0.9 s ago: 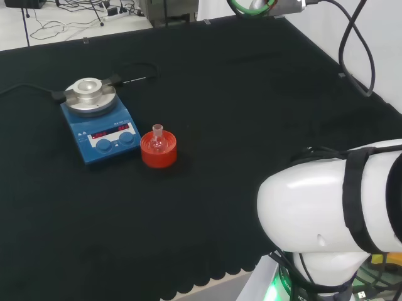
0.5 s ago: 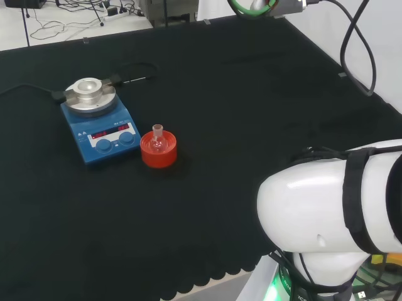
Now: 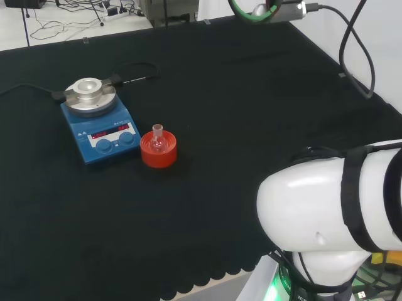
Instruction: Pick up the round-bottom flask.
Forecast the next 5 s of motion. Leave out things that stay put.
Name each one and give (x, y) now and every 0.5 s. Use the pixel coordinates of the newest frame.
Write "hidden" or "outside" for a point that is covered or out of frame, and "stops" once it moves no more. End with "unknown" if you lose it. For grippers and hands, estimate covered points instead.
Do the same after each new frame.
robot's hand: outside outside (218, 10) (211, 25) (206, 40) (199, 58) (190, 81) (187, 88) (184, 95) (175, 104) (169, 117)

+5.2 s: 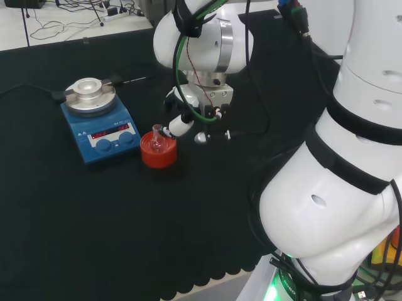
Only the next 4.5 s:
round-bottom glass flask: (158, 140) (158, 140) (158, 140) (158, 140) (158, 140) (158, 140) (158, 140) (160, 137) (162, 124) (164, 116)
robot's hand: (166, 119) (160, 126) (159, 125) (160, 129) (159, 130) (158, 131) (159, 129) (161, 128) (165, 120) (166, 101)

